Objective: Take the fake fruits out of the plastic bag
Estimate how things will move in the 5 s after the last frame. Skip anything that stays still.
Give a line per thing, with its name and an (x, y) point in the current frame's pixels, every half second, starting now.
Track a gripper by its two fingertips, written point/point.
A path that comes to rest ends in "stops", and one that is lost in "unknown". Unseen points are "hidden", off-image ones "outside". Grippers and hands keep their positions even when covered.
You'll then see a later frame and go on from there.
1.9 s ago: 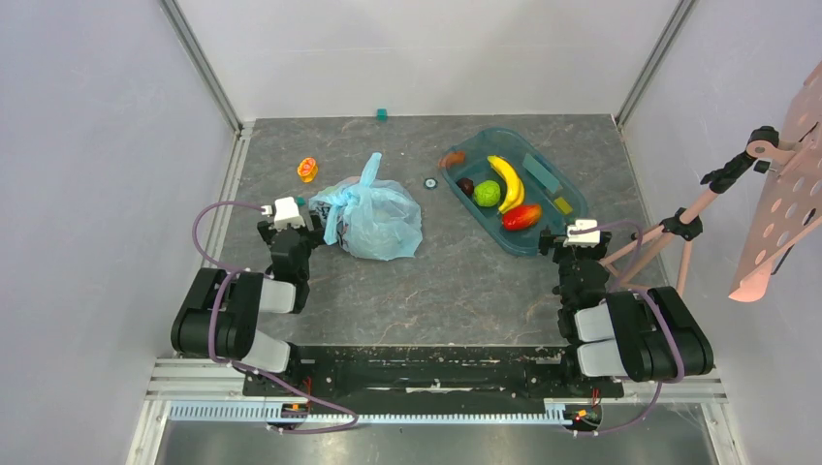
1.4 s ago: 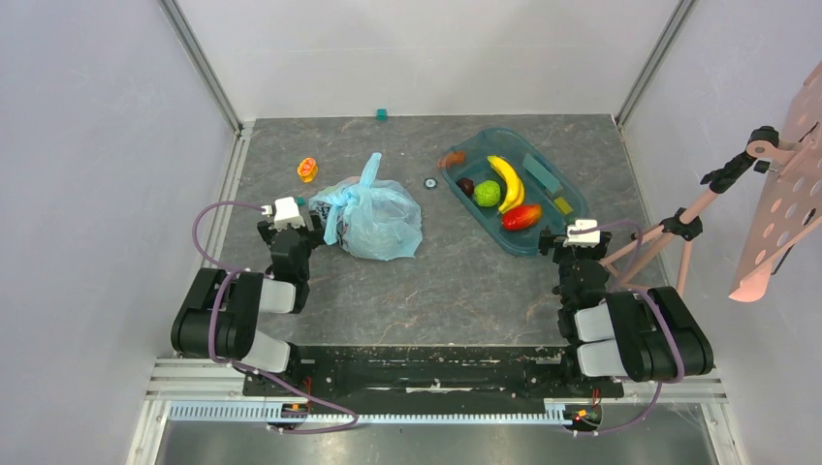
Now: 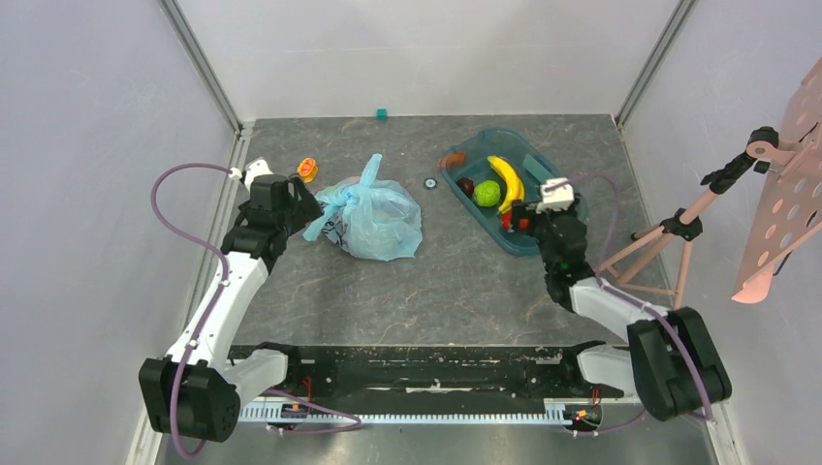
light blue plastic bag: (371, 216) (371, 216) (371, 216) (370, 219) (374, 238) (379, 249) (380, 252) (380, 252) (380, 254) (381, 257) (390, 257)
robot's left gripper: (282, 223)/(314, 204) (286, 227)/(318, 209) (284, 229)/(316, 210) (283, 229)/(314, 210) (300, 233)/(329, 212) (328, 246)/(356, 228) (316, 252)/(342, 229) (320, 261)/(344, 235) (327, 257)/(346, 236) (335, 242)/(335, 242) (326, 244)/(326, 244)
robot's right gripper: (512, 203)/(549, 198) (407, 189)/(435, 172) (357, 210)/(383, 197) (358, 196)/(365, 194) (374, 224)/(374, 224) (377, 239)/(377, 239) (381, 240)/(381, 240) (381, 240)/(381, 240) (380, 243)/(381, 243) (392, 249)/(392, 249) (448, 250)/(448, 250)

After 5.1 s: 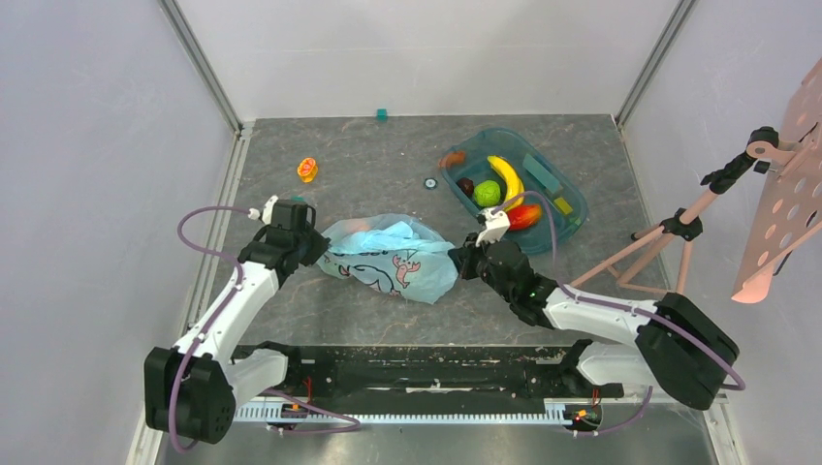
robot's left gripper: (326, 244)/(326, 244) (327, 243)/(327, 243) (331, 242)/(331, 242) (332, 241)/(332, 241) (331, 242)/(331, 242) (329, 244)/(330, 243) (329, 216)/(349, 211) (365, 227)/(391, 242) (376, 228)/(402, 246) (377, 221)/(383, 224) (357, 198)/(357, 198)
robot's right gripper: (449, 250)/(451, 250) (416, 252)/(435, 226) (386, 260)/(391, 234) (394, 245)/(396, 235) (407, 236)/(407, 236) (444, 229)/(444, 229) (437, 231)/(437, 231) (421, 217)/(421, 217) (416, 223)/(416, 223) (419, 225)/(419, 225) (439, 222)/(439, 222)

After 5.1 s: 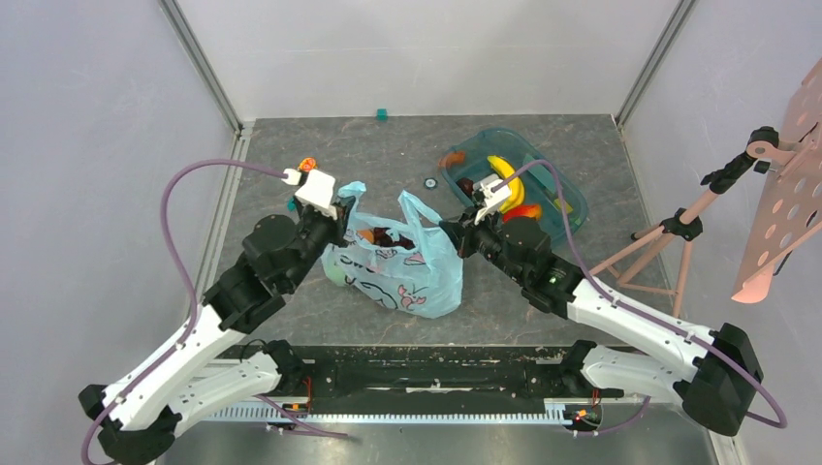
light blue plastic bag: (396, 259) (394, 230) (391, 213) (385, 217) (379, 221) (375, 224) (373, 228) (371, 231) stops
green fake fruit: (338, 274) (347, 271) (351, 269) (350, 267) (349, 265) (348, 265) (348, 265) (348, 265) (349, 264) (358, 245) hidden
robot's left gripper: (355, 196)/(355, 196) (349, 181)/(349, 181) (331, 129)/(331, 129) (347, 204)/(347, 204) (344, 215)/(344, 215) (345, 222)/(345, 222) (344, 224)/(344, 224) (347, 227)/(347, 227) (347, 232)/(347, 232) (338, 230)/(338, 230) (309, 199)/(336, 208)
robot's right gripper: (441, 221)/(441, 221) (448, 197)/(448, 197) (428, 136)/(428, 136) (437, 225)/(452, 208) (437, 188)/(438, 185) (347, 143)/(348, 143) (359, 212)/(360, 212) (383, 229)/(383, 229) (365, 214)/(365, 214) (399, 237)/(399, 237) (400, 244)/(400, 243)

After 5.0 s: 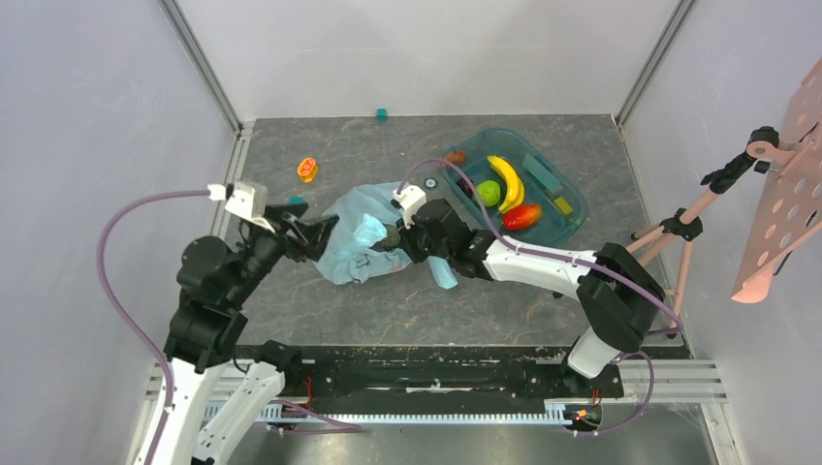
light blue plastic bag: (371, 235) (372, 236) (378, 237) (385, 239) (393, 240) (401, 241) (409, 246) (414, 249) stops
robot's left gripper: (310, 202)/(338, 212) (382, 176)/(382, 176) (418, 213)/(418, 213) (392, 230)/(392, 230) (395, 231)/(395, 231) (403, 248)/(403, 248) (406, 243)/(406, 243) (413, 246)/(413, 246) (409, 237)/(409, 237) (394, 251)/(394, 251) (388, 253)/(388, 253)
robot's right gripper: (400, 244)/(401, 243) (404, 229)/(404, 229) (408, 231)/(408, 231) (418, 229)/(436, 217) (420, 245)/(427, 241) (430, 226)/(430, 226) (449, 249)/(449, 249) (450, 254)/(450, 254) (452, 254)/(452, 254) (460, 258)/(460, 258) (457, 239)/(468, 229)

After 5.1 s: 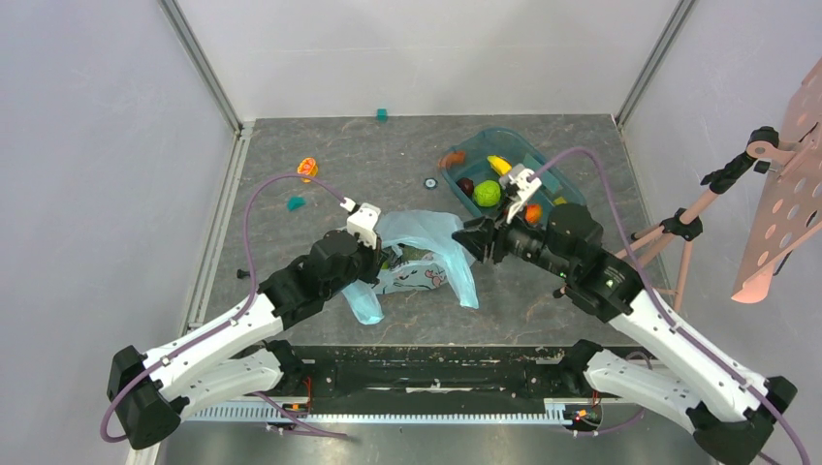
robot's left gripper: (388, 253)/(388, 253) (386, 251)/(386, 251) (384, 250)/(384, 250) (375, 258)/(375, 258) (369, 259)/(369, 259) (383, 260)/(383, 260) (380, 269)/(380, 269) (380, 268)/(380, 268) (376, 264)/(376, 264) (365, 265)/(365, 265) (363, 271)/(363, 271)
robot's right gripper: (452, 234)/(461, 225) (402, 250)/(402, 250) (386, 260)/(386, 260) (427, 271)/(427, 271) (441, 263)/(441, 263) (400, 261)/(401, 260) (417, 306)/(418, 305) (417, 306)/(420, 303) (385, 264)/(394, 256) (387, 245)/(393, 233) (395, 256)/(398, 243)

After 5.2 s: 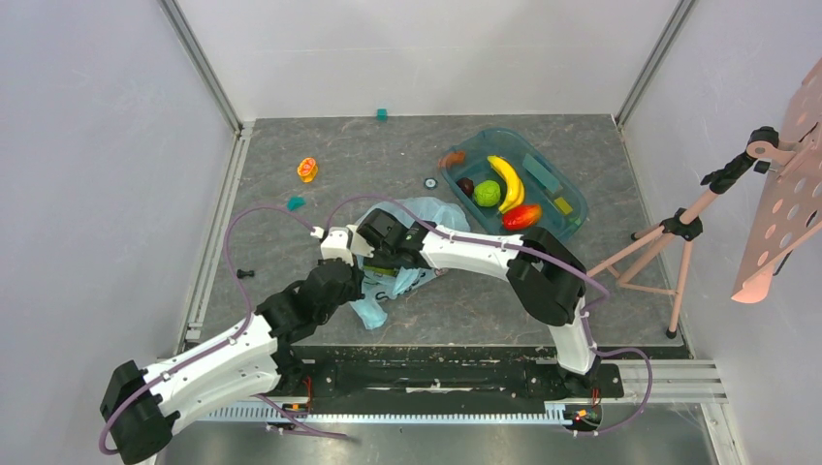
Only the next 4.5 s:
robot's right gripper: (398, 258)/(400, 242) (408, 253)/(410, 238) (412, 241)/(412, 241) (403, 232)/(403, 232) (393, 239)/(395, 229) (405, 248)/(408, 223) (414, 245)/(415, 226) (415, 236)/(415, 235) (401, 229)/(401, 228) (394, 240)/(395, 239)

